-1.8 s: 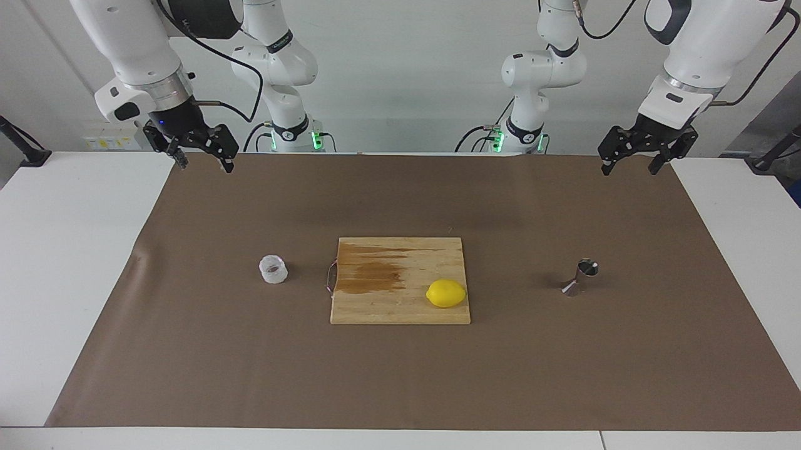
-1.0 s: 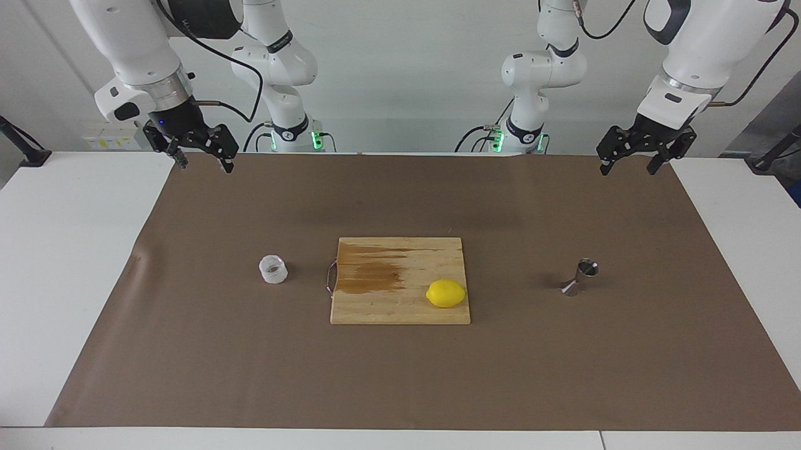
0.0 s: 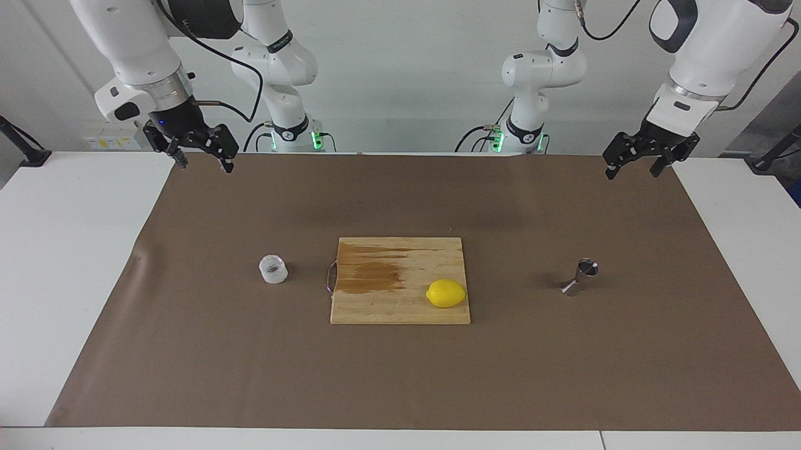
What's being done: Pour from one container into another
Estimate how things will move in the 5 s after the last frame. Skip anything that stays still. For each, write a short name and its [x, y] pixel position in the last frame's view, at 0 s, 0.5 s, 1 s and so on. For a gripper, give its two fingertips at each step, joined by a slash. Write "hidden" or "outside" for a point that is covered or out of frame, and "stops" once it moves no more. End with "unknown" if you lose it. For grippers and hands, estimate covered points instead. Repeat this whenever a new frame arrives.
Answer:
robot's left gripper: [611, 176]/[652, 174] [594, 190]/[625, 188] [595, 217]/[610, 205] [590, 237]/[596, 214] [600, 258]/[597, 229] [588, 263]/[586, 233] [585, 266]/[583, 236] [597, 278]/[592, 244] [599, 287]/[591, 254] [596, 290]/[589, 256] [593, 290]/[586, 257]

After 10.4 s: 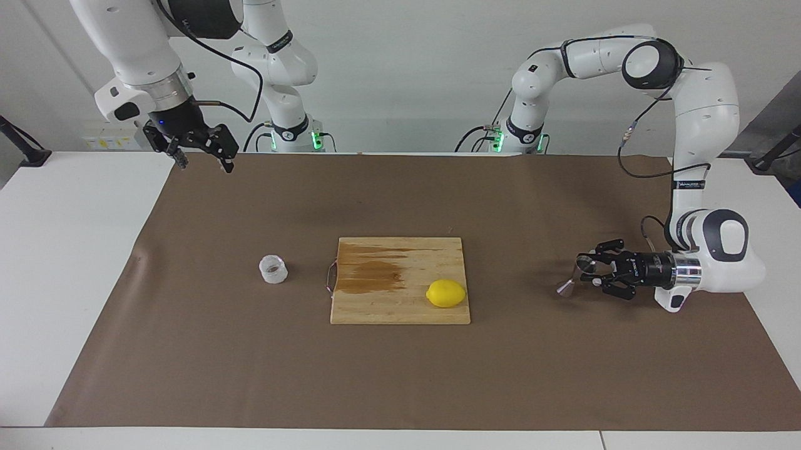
metal jigger: [576, 276] [564, 260] [510, 256] [452, 257] [400, 258] [375, 260] [363, 259] stops
robot's left gripper: [584, 278]/[581, 259] [574, 260]/[571, 240] [516, 256]/[515, 236] [456, 259]/[455, 238] [397, 260]/[396, 240] [376, 264]/[373, 245] [361, 261]/[358, 242] stops

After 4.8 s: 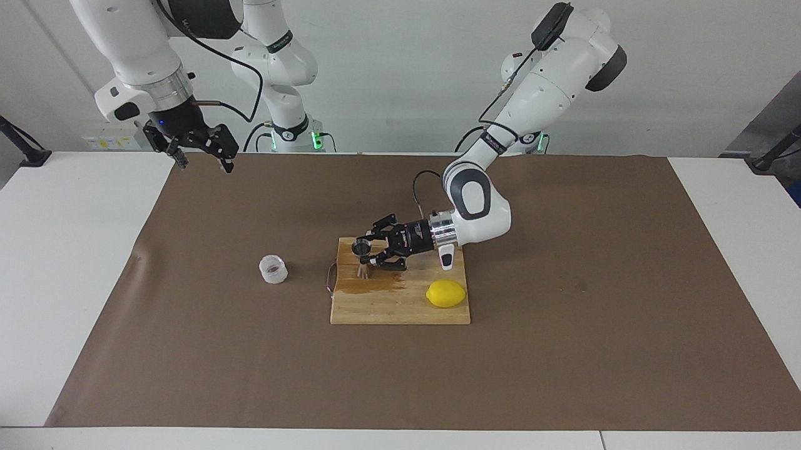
robot's left gripper: [361, 262]/[358, 244] [367, 270]/[362, 240] [368, 271]/[363, 238] [372, 271]/[365, 236] [381, 268]/[374, 231] [412, 270]/[408, 239] [438, 272]/[444, 252] [450, 269]/[468, 256] [472, 265]/[503, 260] [515, 256]/[551, 251] [558, 224]/[598, 216]
robot's right gripper: [186, 165]/[229, 169] [186, 165]/[229, 169] [186, 165]/[229, 169] [185, 159]/[231, 157] [184, 172]/[226, 152] [191, 202]/[216, 170] [217, 253]/[230, 219] [254, 276]/[262, 243] [265, 287]/[273, 256] [276, 288]/[283, 258] [279, 288]/[285, 260]

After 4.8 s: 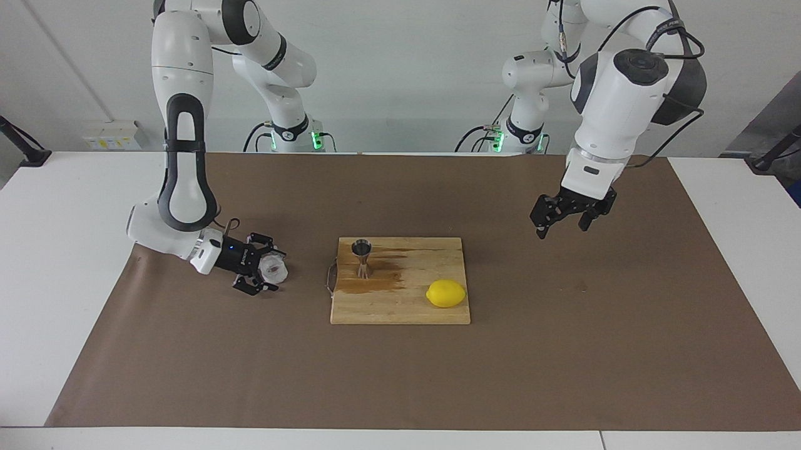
small translucent cup: [273, 269] [274, 270] [294, 261] [313, 247] [330, 235] [334, 234] stops
robot's left gripper: [544, 234]/[582, 227] [606, 213]/[651, 208] [615, 201]/[659, 200] [617, 184]/[661, 183] [616, 184]/[660, 183] [619, 179]/[662, 179] stops
robot's right gripper: [278, 288]/[285, 258] [282, 285]/[285, 269] [301, 276]/[306, 259] [311, 256]/[317, 238] [331, 252]/[337, 234] [326, 251]/[333, 234] [330, 250]/[335, 234] stops

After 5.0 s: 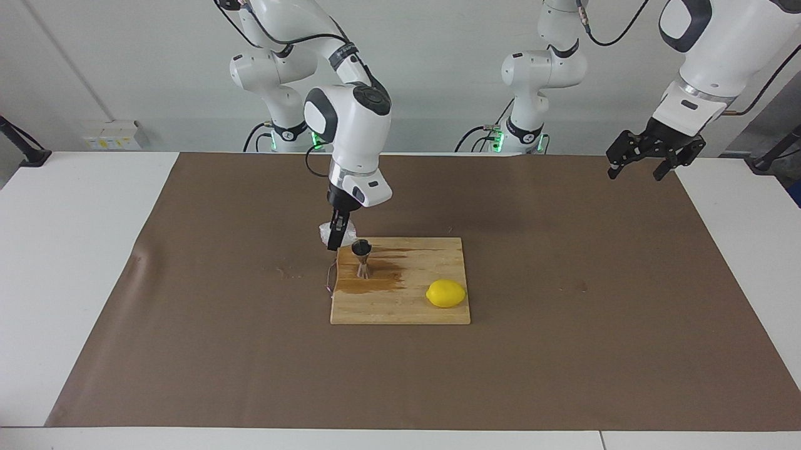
small translucent cup: [338, 233] [336, 234] [340, 233] [340, 233] [339, 233] [340, 238] [341, 240] [332, 240] [307, 251] [285, 259] [273, 266]
robot's right gripper: [332, 249]/[335, 235] [330, 250]/[332, 236] [336, 249]/[337, 235] [335, 249]/[336, 235] [335, 249]/[336, 235] [335, 254]/[337, 240] [339, 257]/[341, 242] [329, 259]/[330, 243] [298, 268]/[300, 252] [291, 277]/[294, 261] [279, 283]/[283, 266]

